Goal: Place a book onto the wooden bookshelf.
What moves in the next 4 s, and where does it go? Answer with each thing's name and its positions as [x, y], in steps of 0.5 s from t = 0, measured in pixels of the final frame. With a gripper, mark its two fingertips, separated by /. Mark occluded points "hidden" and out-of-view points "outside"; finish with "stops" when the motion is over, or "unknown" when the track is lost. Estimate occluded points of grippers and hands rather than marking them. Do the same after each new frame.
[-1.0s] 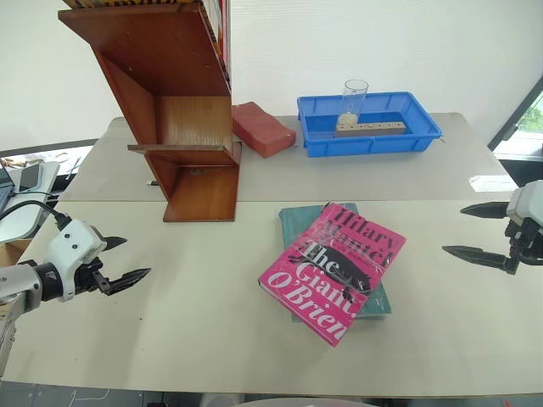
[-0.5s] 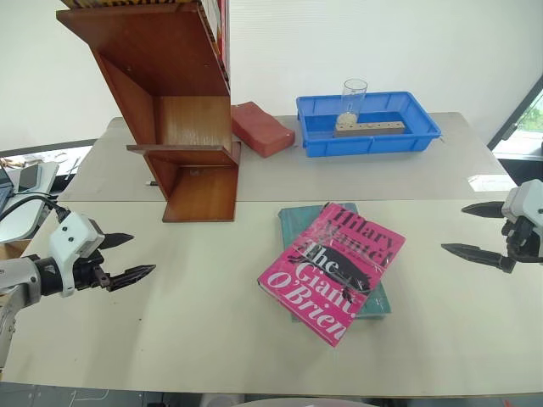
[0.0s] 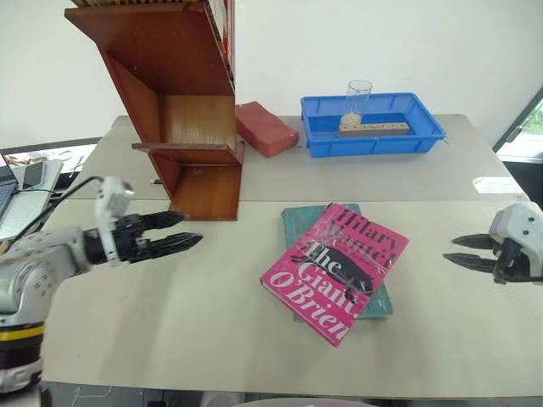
pink hardcover book: [333, 268] [329, 268] [321, 262] [308, 229] [294, 196] [327, 90] [198, 125] [188, 131] [188, 131]
left gripper: [188, 215]/[204, 236] [247, 234]/[250, 244] [286, 242]/[281, 247] [282, 223]/[277, 229] [277, 203]/[273, 212] [297, 93]/[300, 105] [220, 120]/[220, 131] [183, 105]/[202, 146] [143, 82]/[161, 153]
right gripper: [451, 241]/[443, 255] [411, 248]/[407, 255] [383, 249]/[382, 252] [394, 239]/[394, 242] [406, 230]/[405, 232] [406, 166]/[406, 169] [380, 153]/[380, 155] [372, 151]/[372, 153] [384, 162]/[384, 165]

